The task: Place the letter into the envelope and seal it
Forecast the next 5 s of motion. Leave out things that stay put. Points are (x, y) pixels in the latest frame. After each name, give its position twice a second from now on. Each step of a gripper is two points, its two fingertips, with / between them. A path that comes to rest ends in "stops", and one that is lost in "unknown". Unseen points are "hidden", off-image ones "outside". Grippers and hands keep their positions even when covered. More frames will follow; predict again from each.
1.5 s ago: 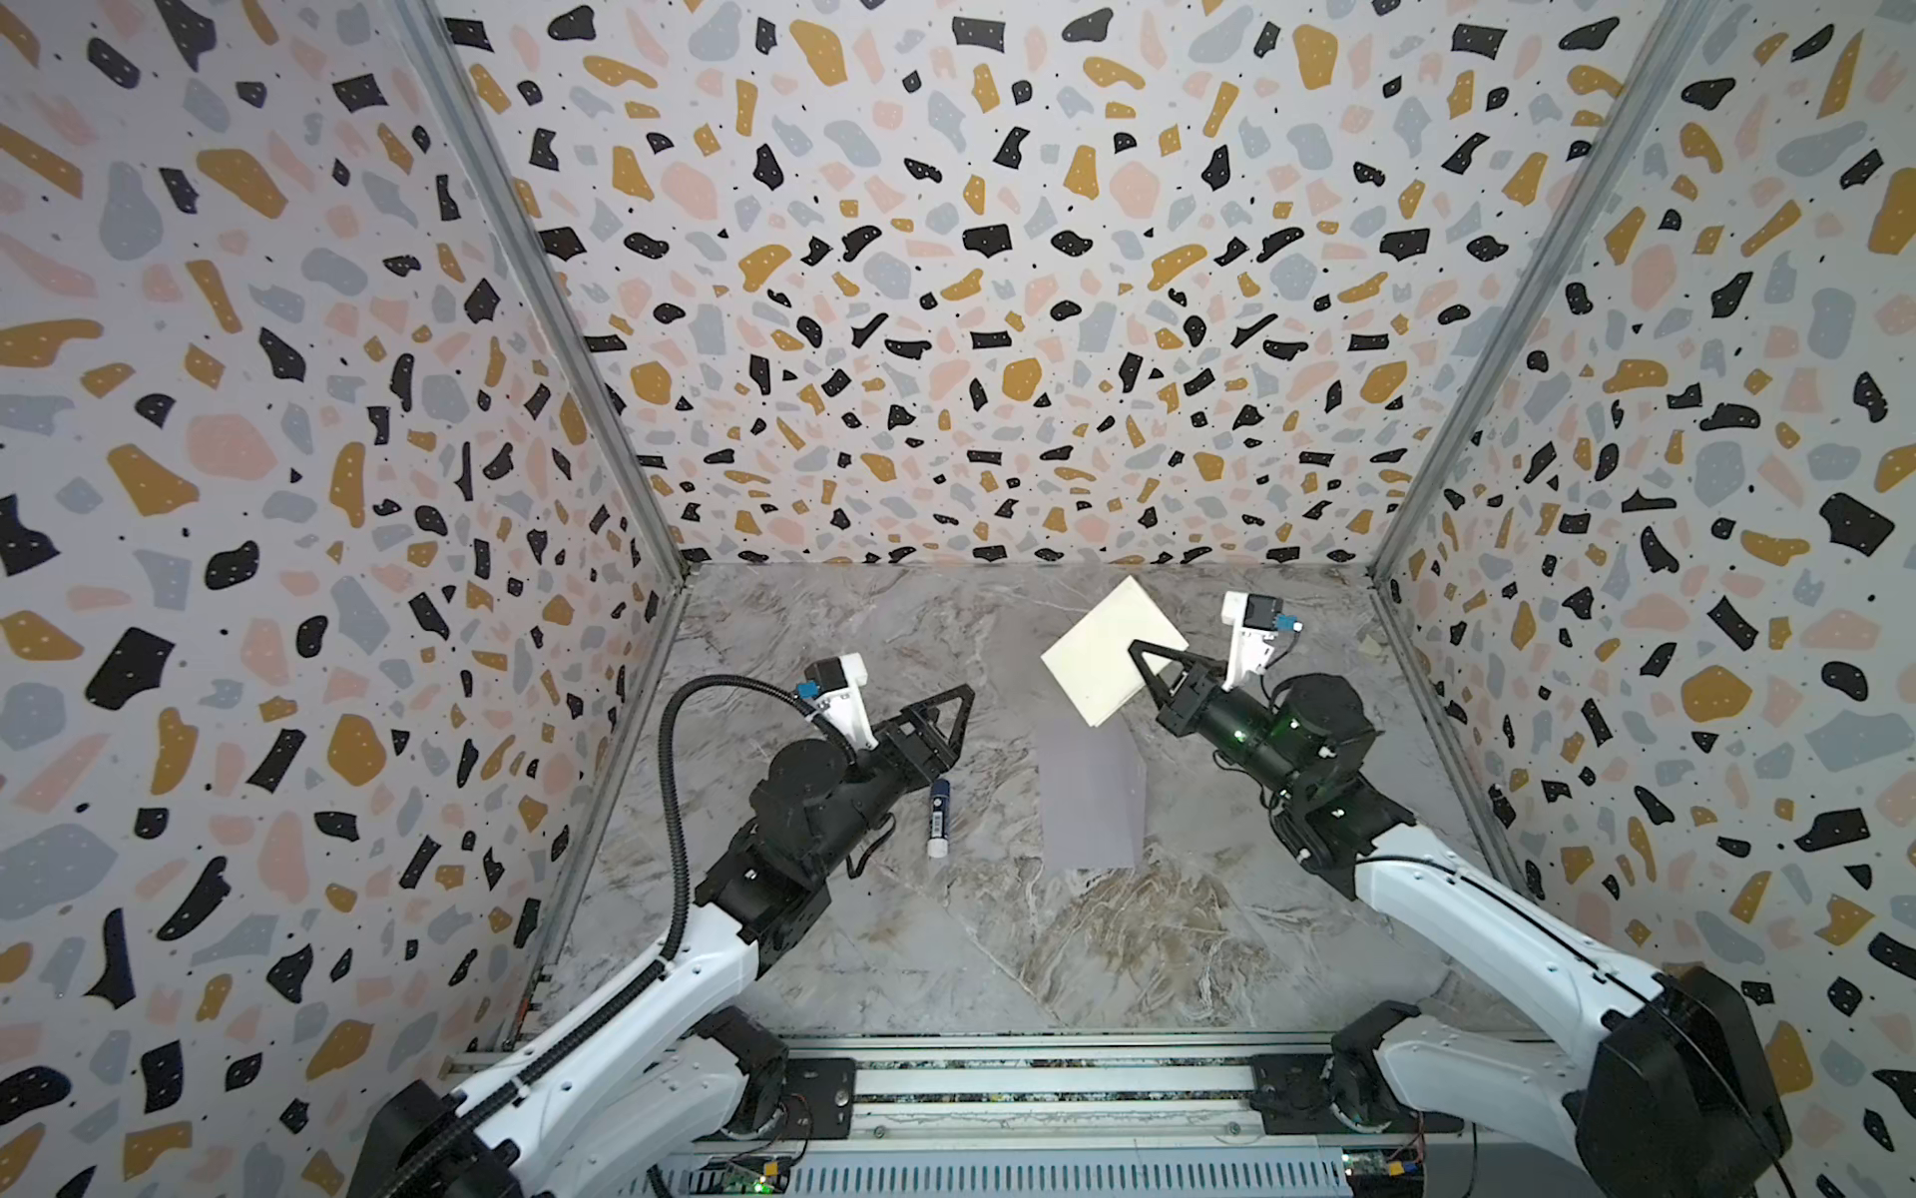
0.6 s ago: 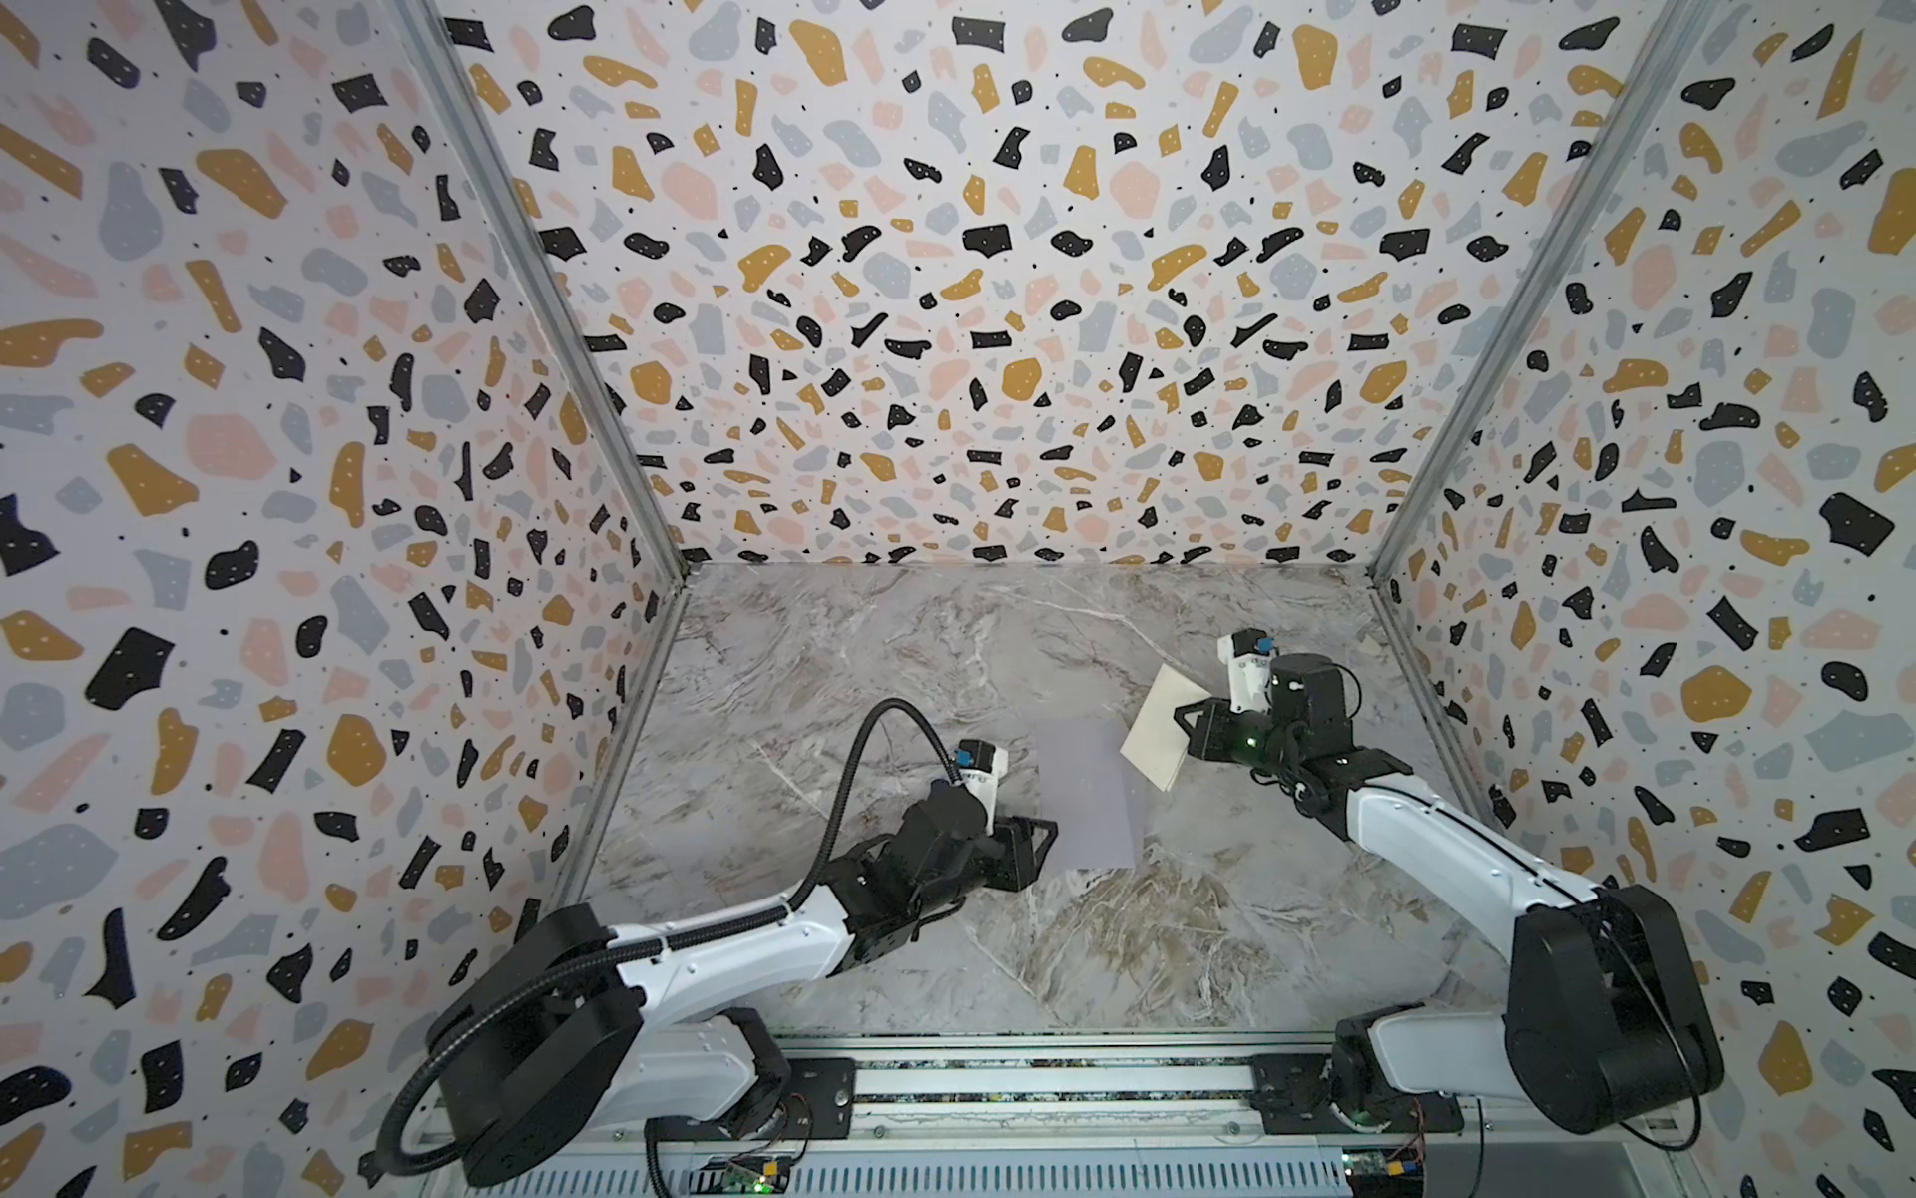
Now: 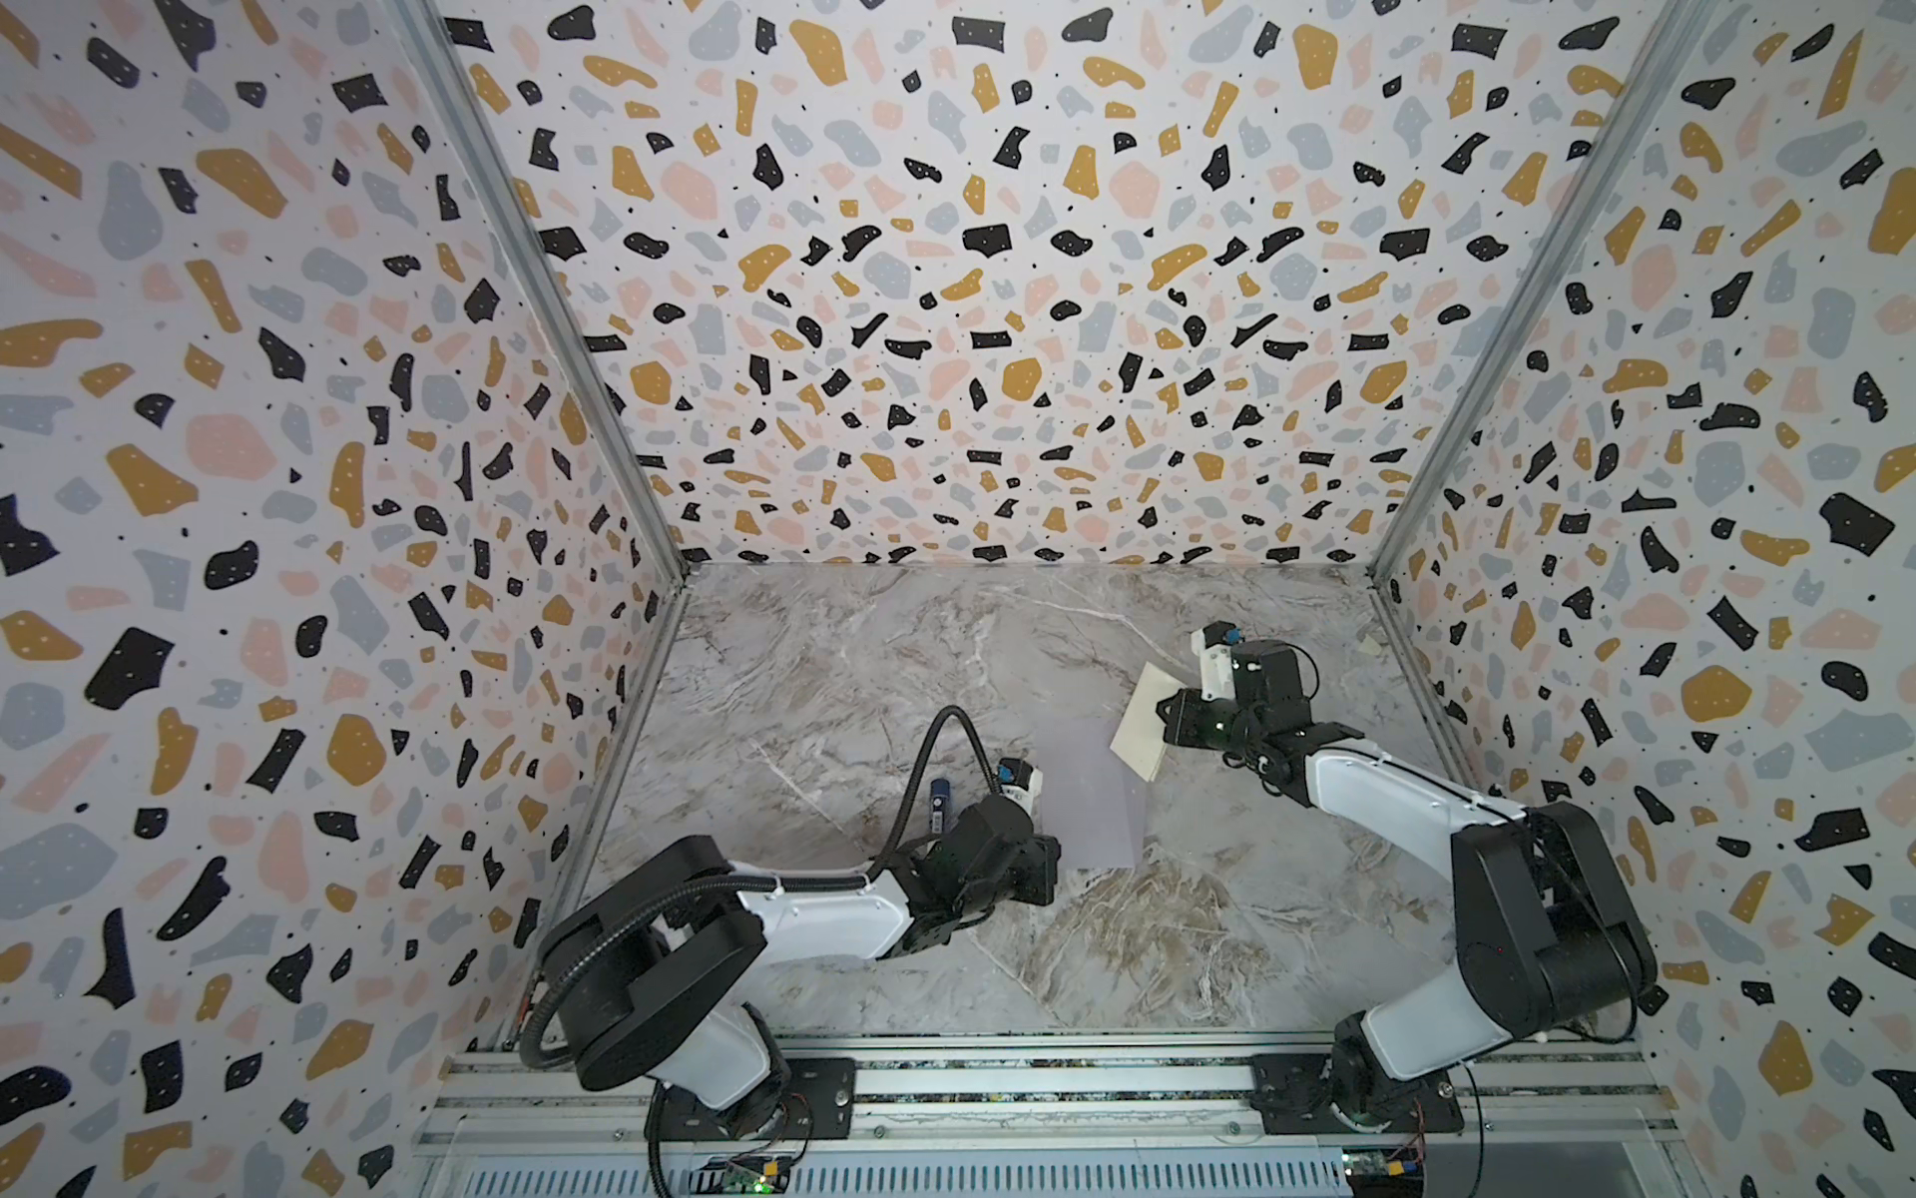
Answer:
cream paper letter: (1153, 722) (1148, 724) (1143, 727) (1135, 737) (1130, 752) (1124, 767) (1116, 779) stops
robot's left gripper: (1056, 851)/(1058, 851) (1052, 855)/(1055, 856) (1038, 858)/(1041, 858) (1041, 852)/(1044, 852) (1044, 850)/(1046, 850) (1044, 849)/(1047, 849) (1042, 847)/(1045, 847) (1040, 846)/(1043, 847) (1034, 791)/(1047, 794) (958, 733)/(1034, 740) (979, 767)/(1049, 765)
robot's right gripper: (1160, 704)/(1160, 704) (1160, 706)/(1160, 706) (1156, 710)/(1157, 710) (1152, 724)/(1152, 724) (1143, 734)/(1144, 734) (1136, 755)/(1137, 755) (1125, 763)/(1125, 763) (1119, 767)/(1120, 767) (1106, 747)/(1144, 740) (1112, 730)/(1156, 728) (1099, 760)/(1146, 768)

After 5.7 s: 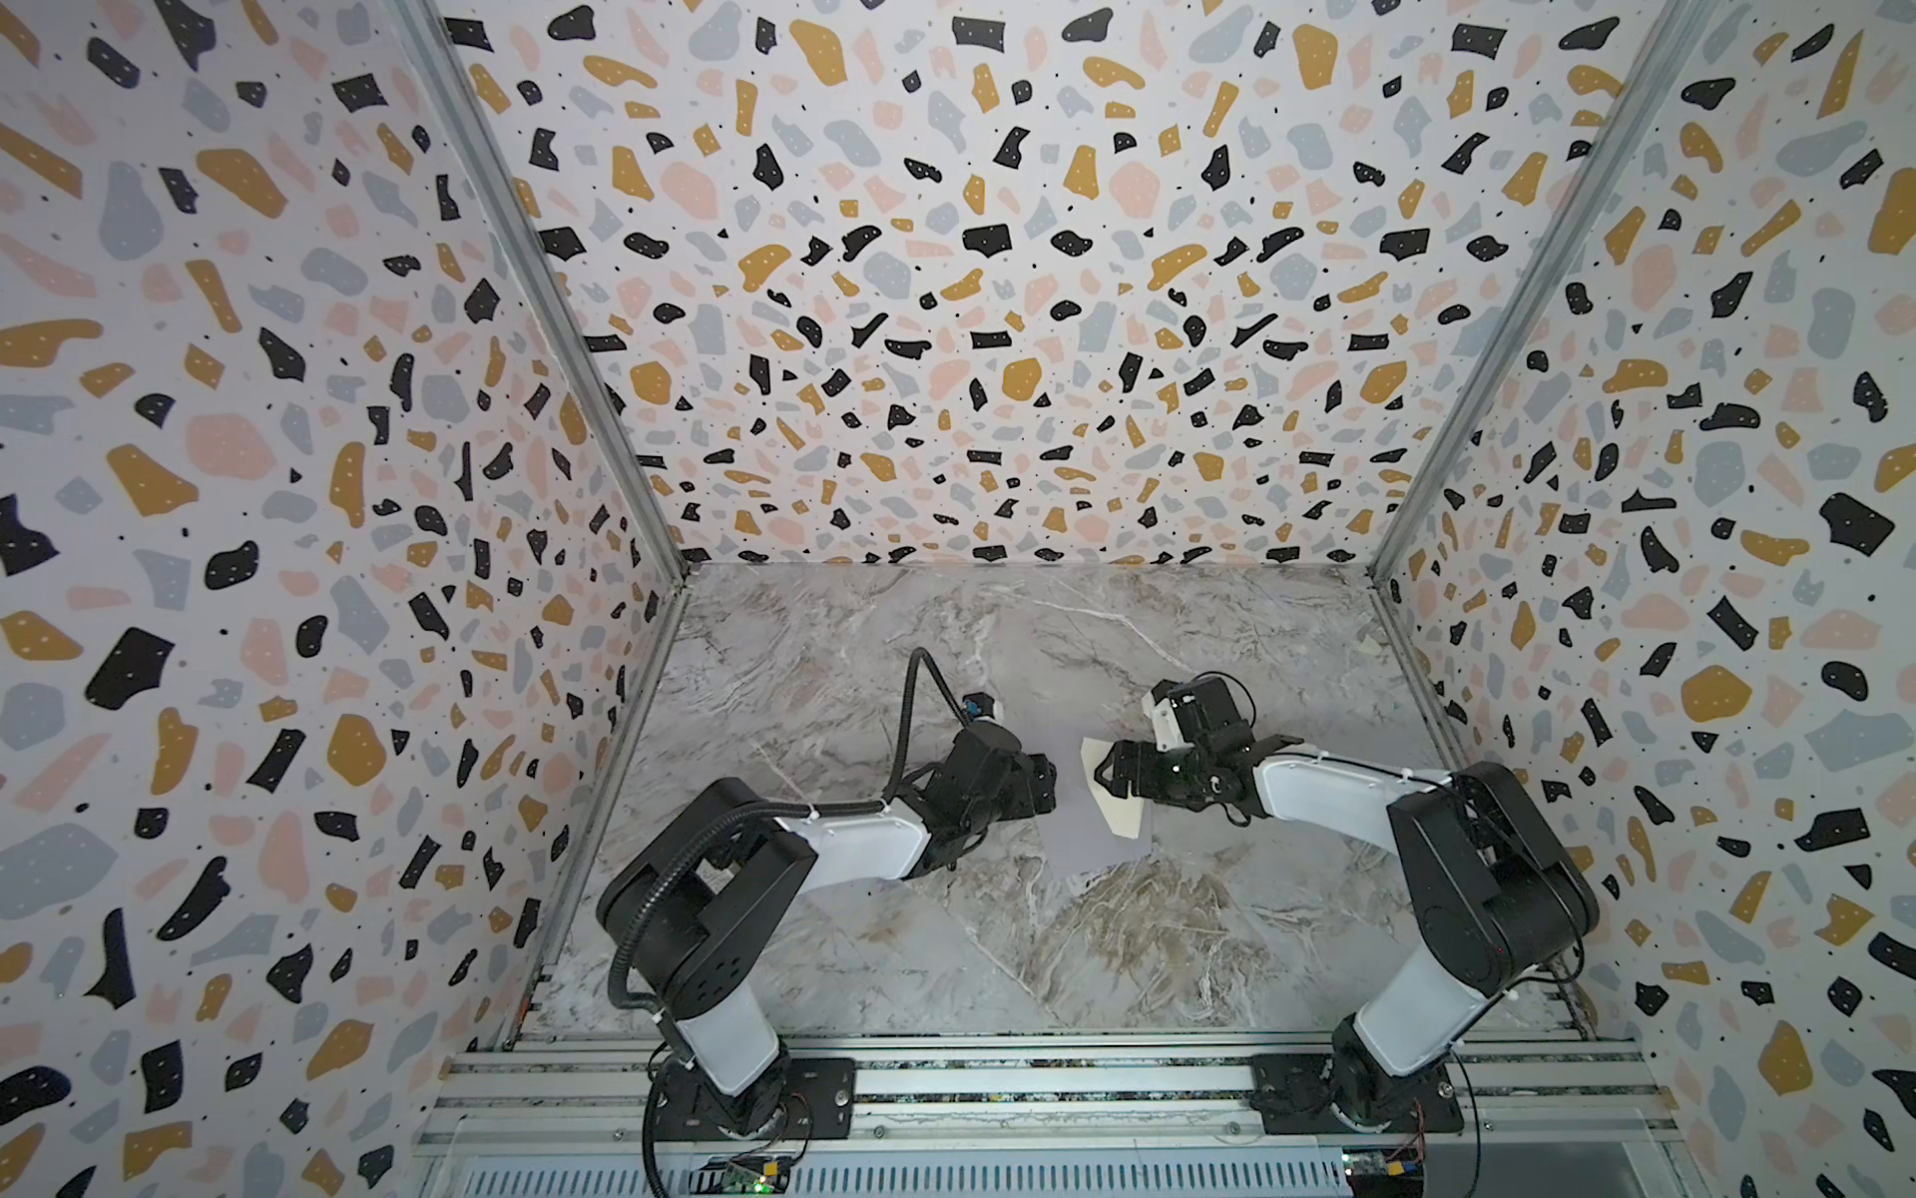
robot's left gripper: (994, 779)/(1052, 772) (1007, 784)/(1059, 779) (1021, 774)/(1070, 772) (1027, 766)/(1075, 764) (1030, 762)/(1078, 761) (1029, 758)/(1077, 757) (1026, 746)/(1078, 745) (1002, 790)/(1054, 788) (1017, 804)/(1055, 802) (1033, 798)/(1064, 796) (1036, 794)/(1067, 792)
robot's right gripper: (1096, 769)/(1143, 781) (1095, 772)/(1142, 783) (1090, 769)/(1136, 779) (1083, 765)/(1128, 772) (1077, 759)/(1120, 765) (1074, 754)/(1114, 764) (1104, 730)/(1140, 744) (1105, 754)/(1142, 769) (1094, 768)/(1132, 782) (1084, 769)/(1122, 782) (1073, 770)/(1110, 782)

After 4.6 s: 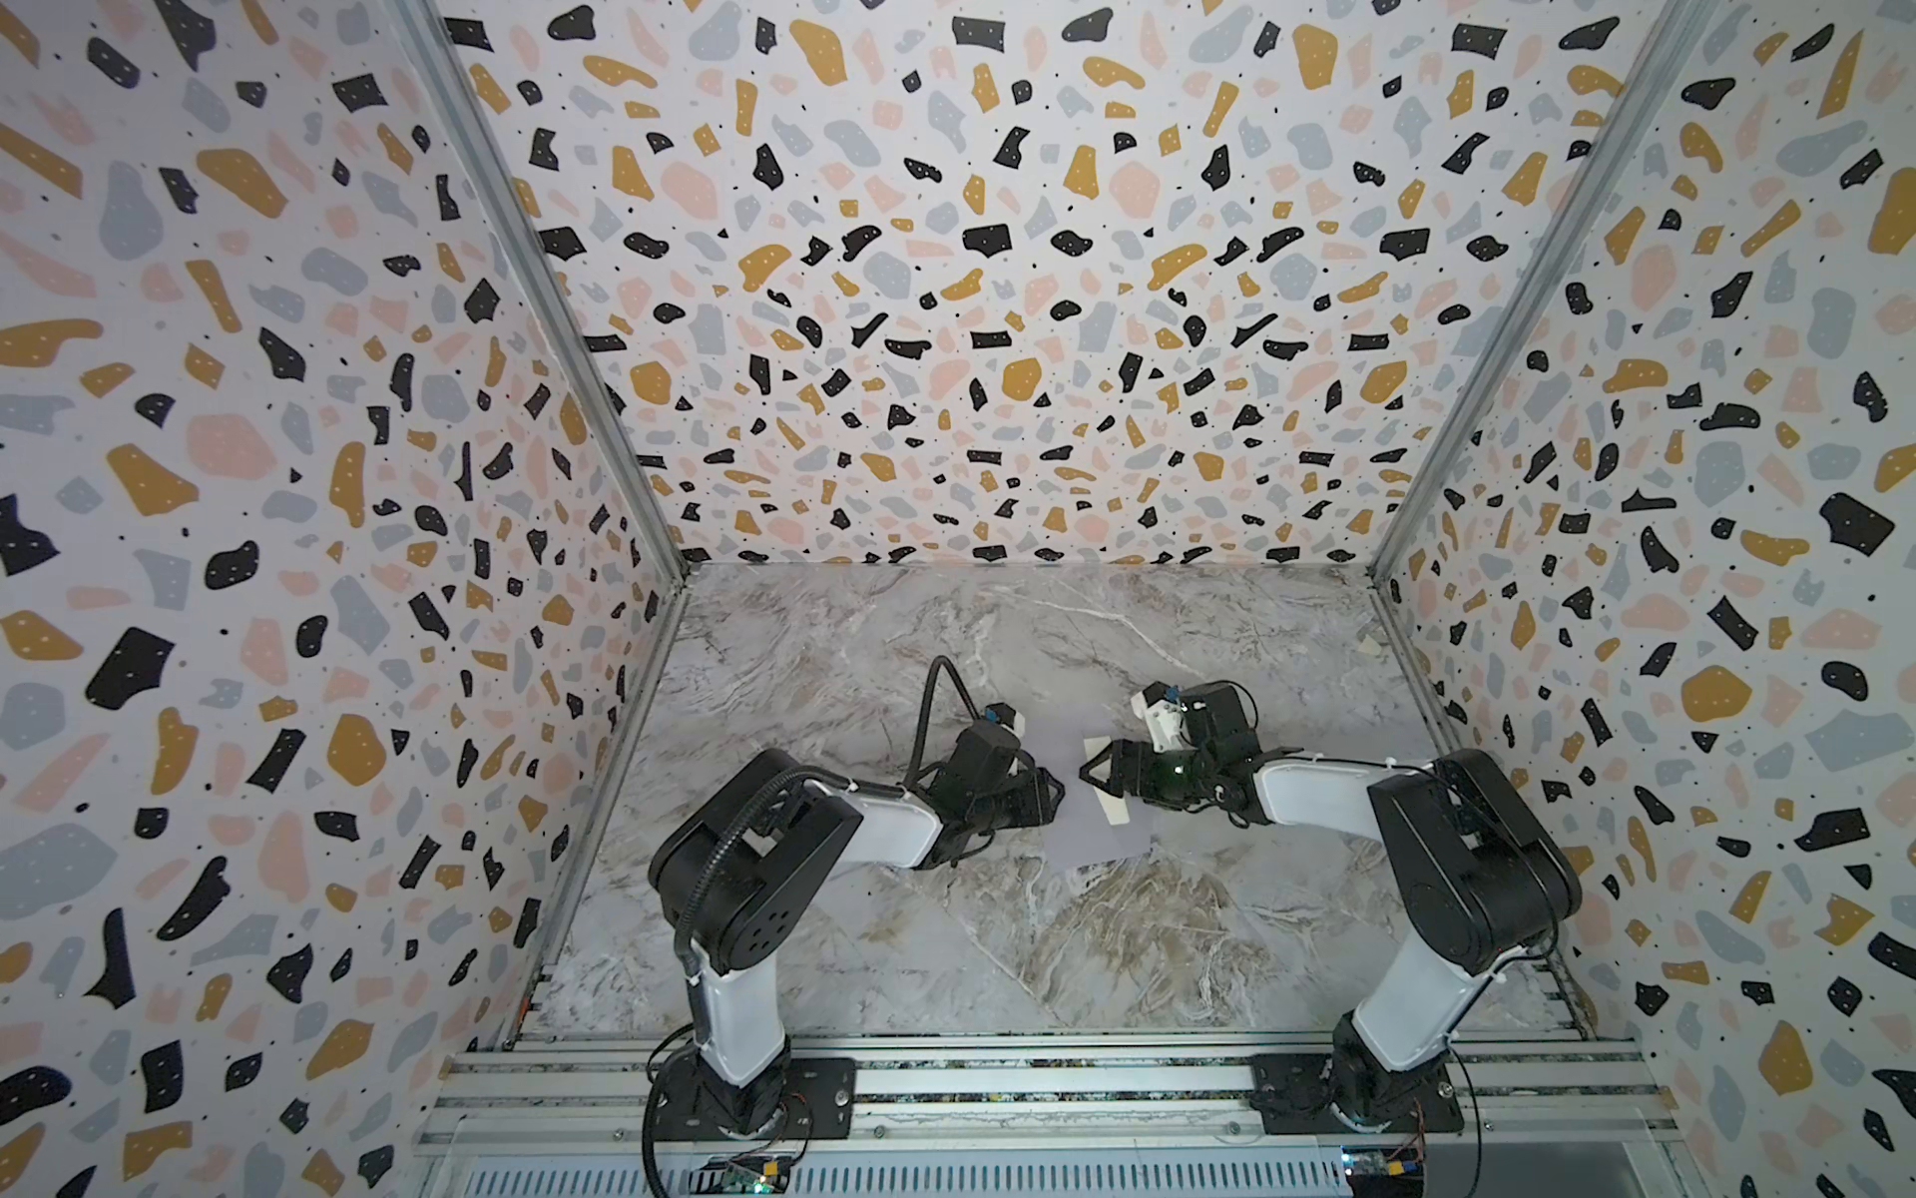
robot's left gripper: (1034, 796)/(1064, 794) (1037, 793)/(1067, 791) (1037, 792)/(1067, 790) (1036, 791)/(1067, 788) (1007, 728)/(1055, 730) (901, 700)/(978, 707) (849, 752)/(929, 752) (855, 779)/(933, 773) (899, 791)/(955, 792) (908, 821)/(950, 823) (921, 825)/(950, 828)
robot's right gripper: (1081, 769)/(1119, 781) (1071, 770)/(1108, 782) (1064, 772)/(1101, 783) (1061, 770)/(1098, 781) (1097, 719)/(1139, 727) (1162, 696)/(1213, 691) (1210, 723)/(1269, 726) (1203, 735)/(1259, 736) (1198, 733)/(1252, 733) stops

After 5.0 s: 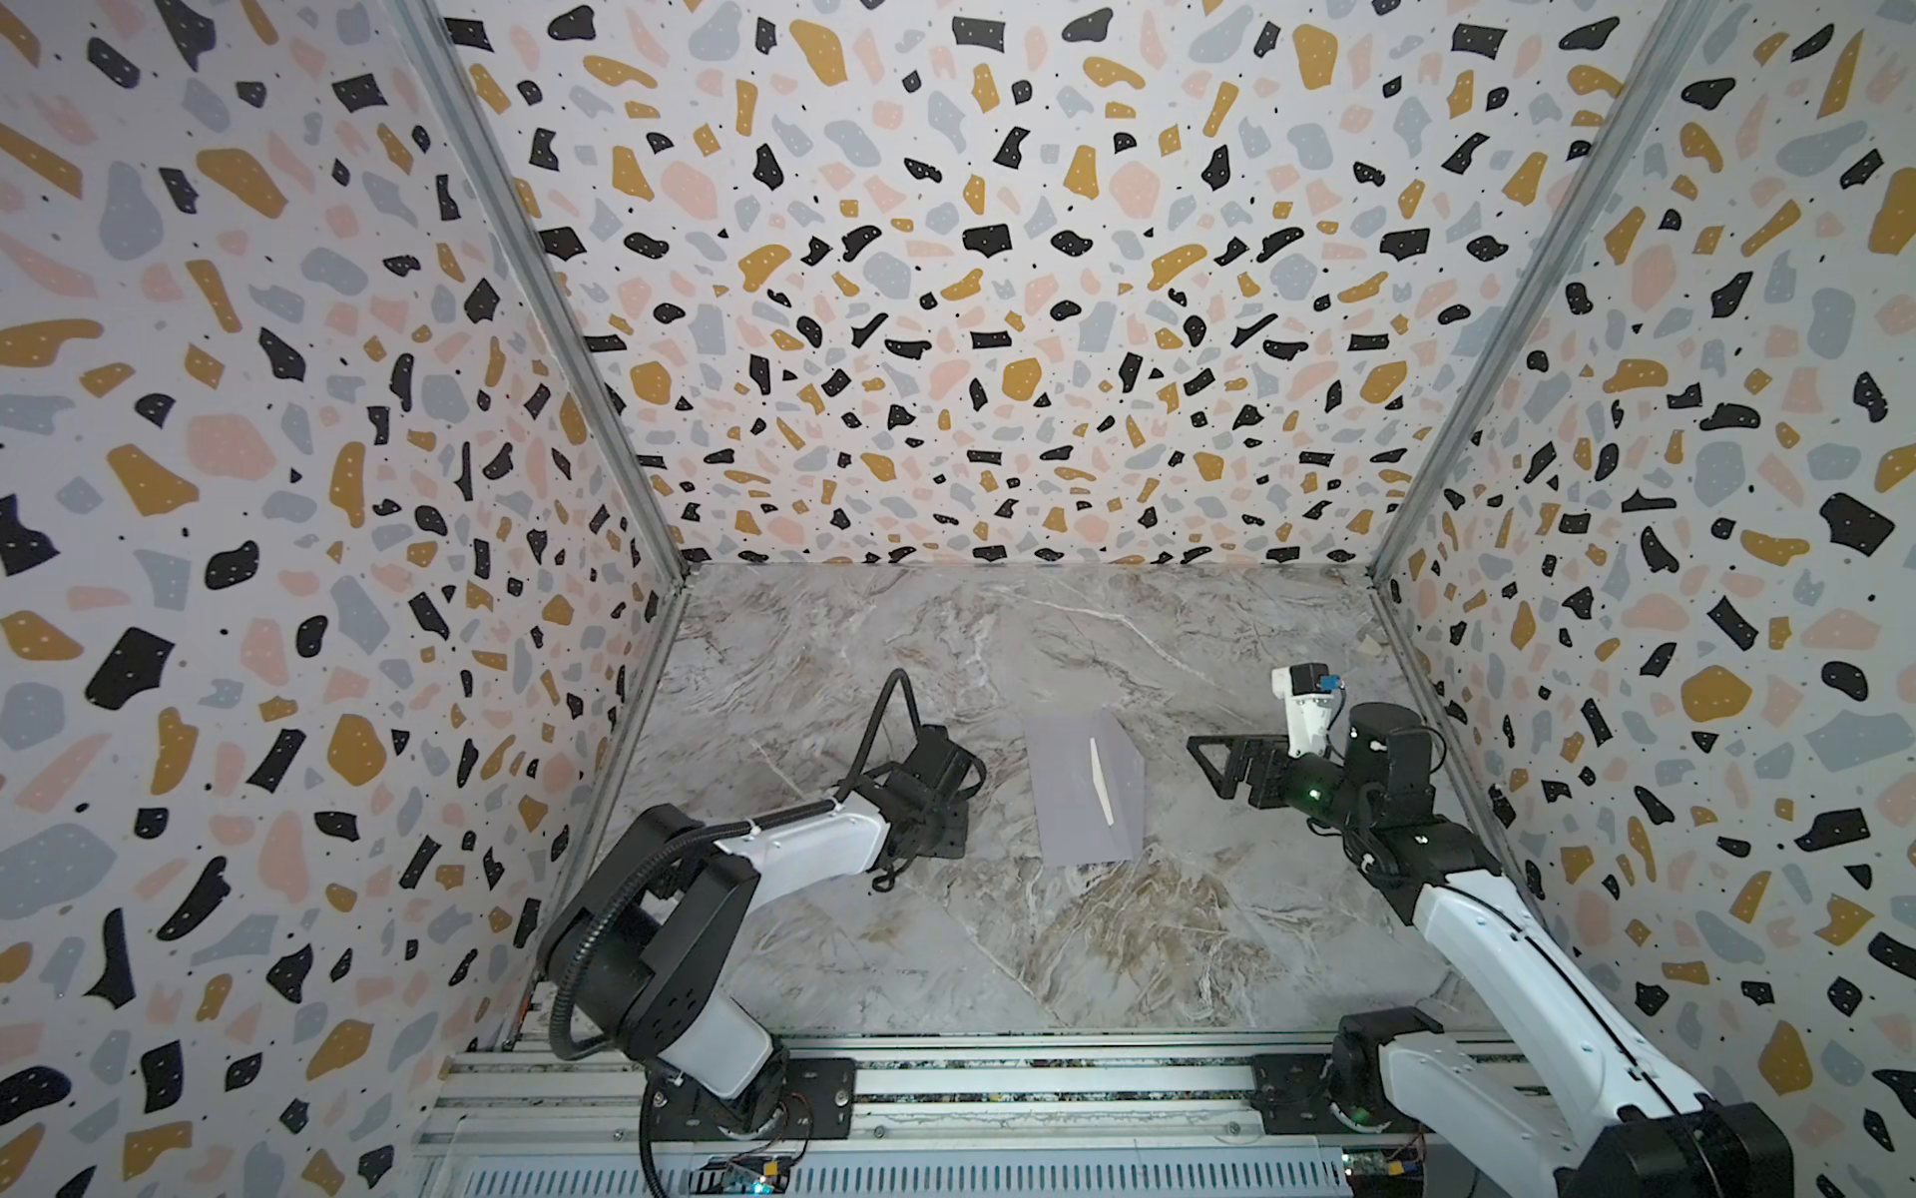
glue stick: hidden hidden hidden (979, 728) (974, 760) (976, 777) (976, 783) stops
blue glue cap: hidden hidden hidden (988, 692) (995, 734) (1001, 756) (1003, 763) (1003, 766) stops
robot's left gripper: (921, 825)/(950, 828) (926, 824)/(943, 826) (955, 761)/(972, 764) (972, 730)/(989, 739) (969, 759)/(984, 774) (968, 774)/(981, 791) (972, 774)/(984, 792) (974, 776)/(986, 794) (975, 780)/(987, 798) (967, 766)/(996, 809) (978, 781)/(991, 800)
robot's right gripper: (1192, 739)/(1243, 740) (1191, 741)/(1242, 741) (1184, 745)/(1231, 742) (1162, 726)/(1199, 711) (1105, 744)/(1138, 715) (1052, 766)/(1083, 727) (1006, 767)/(1031, 739) (994, 767)/(1009, 750) (992, 767)/(1000, 759) stops

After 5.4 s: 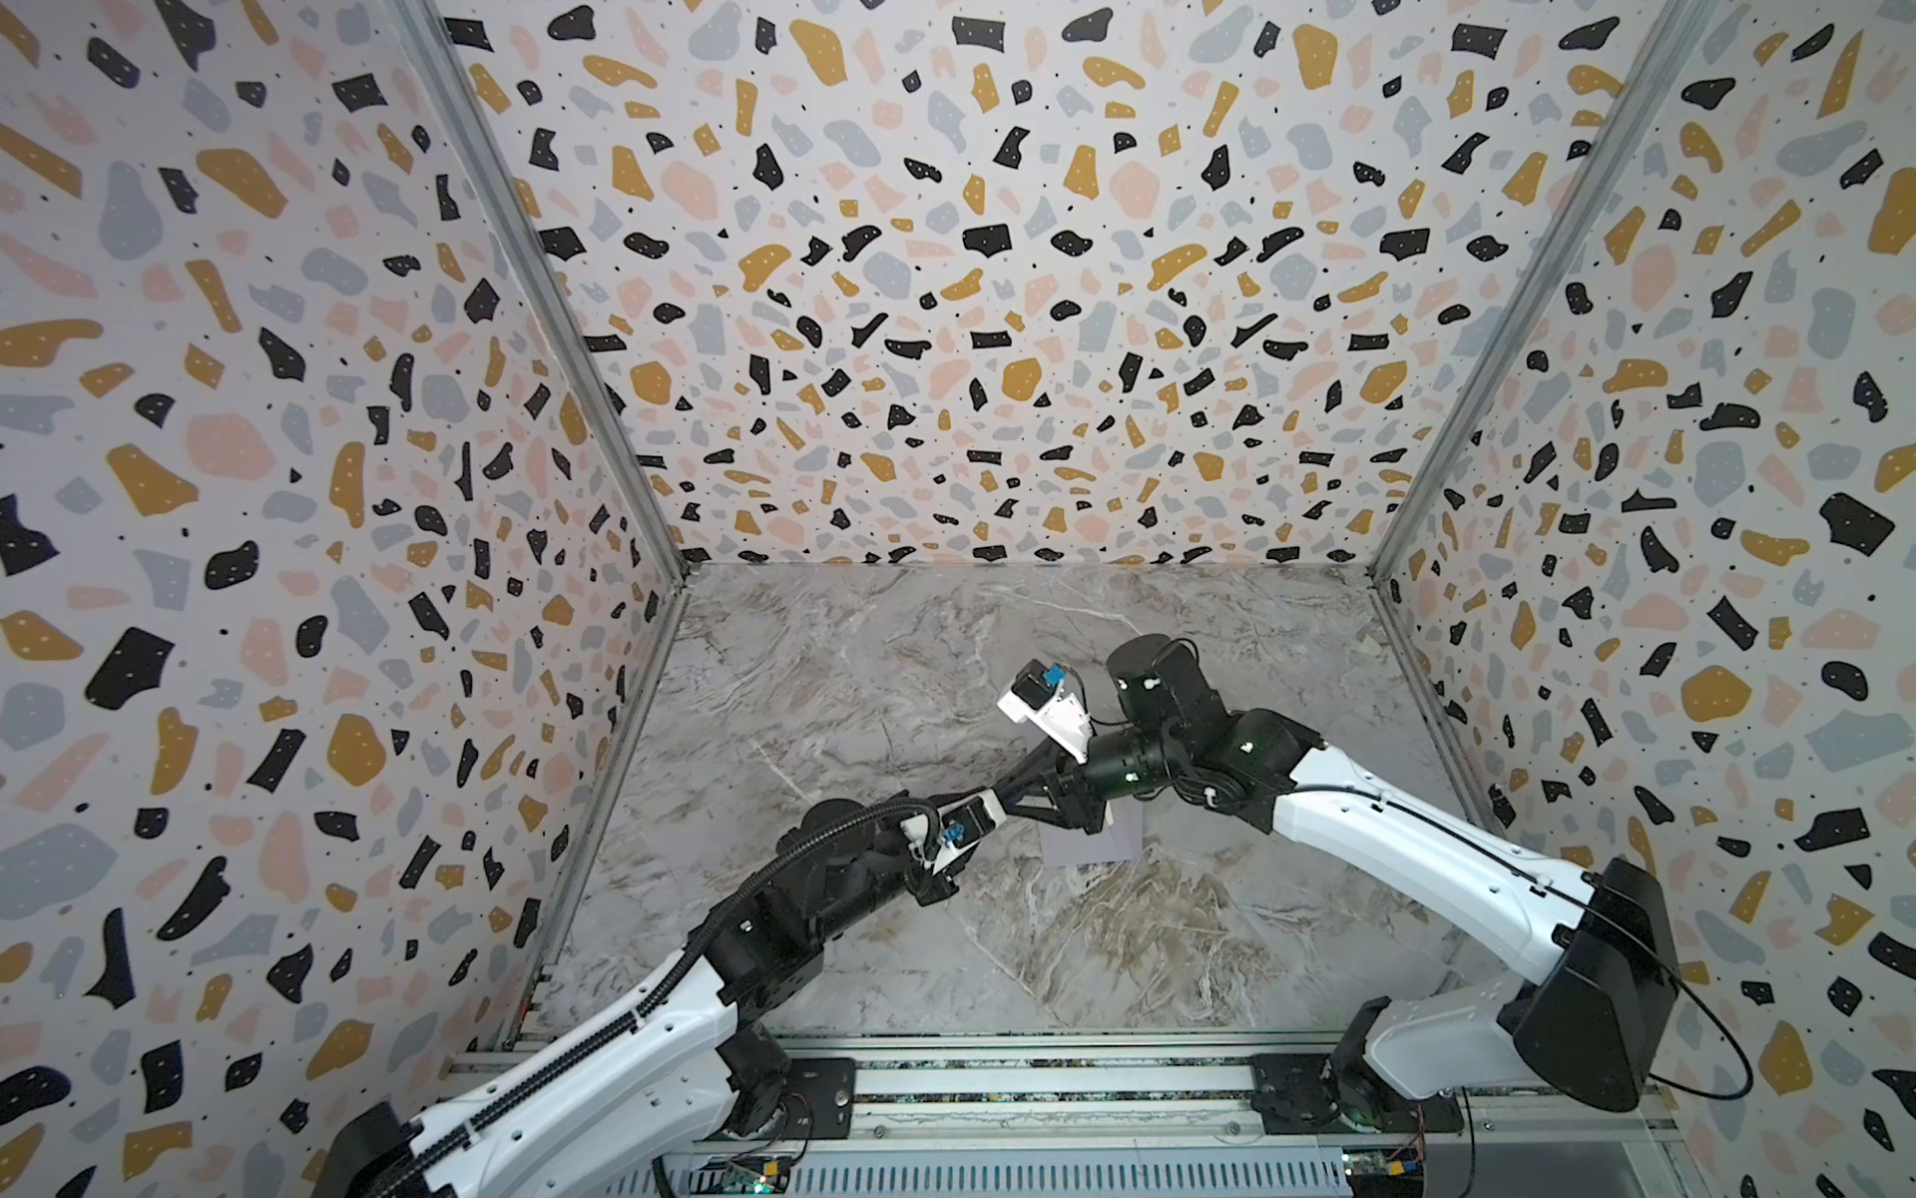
robot's right gripper: (992, 797)/(998, 783) (993, 806)/(1005, 753) (1015, 754)/(1042, 731) (988, 775)/(1008, 764) (982, 774)/(993, 769) (986, 790)/(992, 775) (997, 810)/(996, 787) (1009, 781)/(1033, 720) (992, 775)/(1020, 756) (981, 787)/(994, 780) (986, 796)/(993, 781)

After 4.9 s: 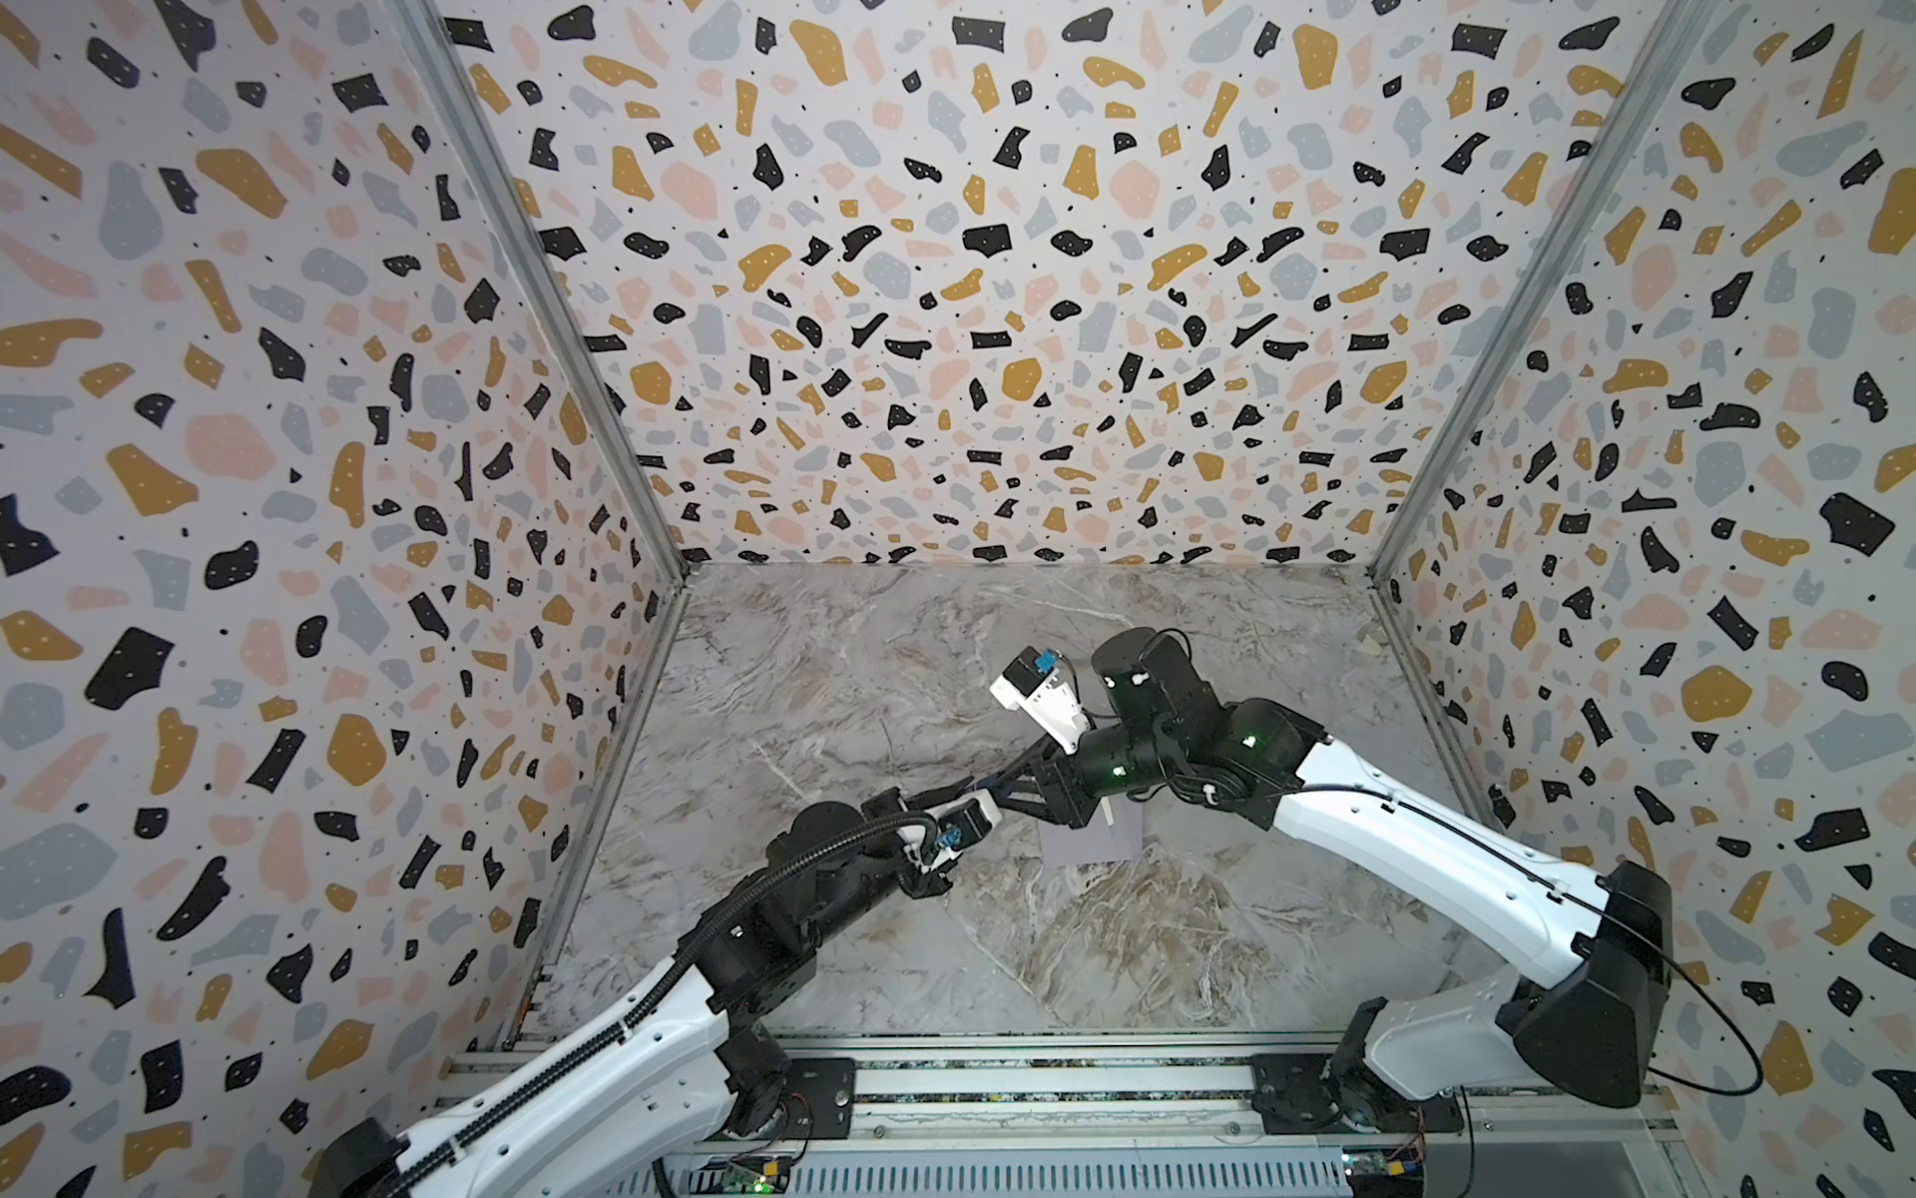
glue stick: (970, 809) (977, 818) (980, 815) (968, 799) (959, 797) (958, 797) (958, 797) (958, 797) (958, 794) (956, 767) (970, 758)
blue glue cap: (1000, 791) (1011, 798) (1018, 794) (1018, 778) (1133, 677) hidden hidden (1207, 728) (1207, 728) (1207, 728) hidden
robot's left gripper: (974, 785)/(985, 806) (996, 795)/(1006, 817) (995, 785)/(1006, 807) (966, 776)/(979, 796) (963, 775)/(975, 794) (962, 774)/(975, 793) (962, 774)/(975, 793) (962, 774)/(975, 794) (963, 774)/(977, 793) (969, 744)/(987, 759) (994, 741)/(1010, 755)
robot's right gripper: (983, 791)/(992, 780) (1009, 813)/(1007, 789) (1015, 800)/(1013, 776) (1016, 787)/(1018, 767) (1127, 666)/(1140, 657) (1194, 687)/(1209, 686) (1202, 721)/(1217, 721) (1196, 729)/(1222, 729) (1193, 710)/(1239, 709) (1194, 664)/(1241, 661) (1077, 733)/(1094, 686)

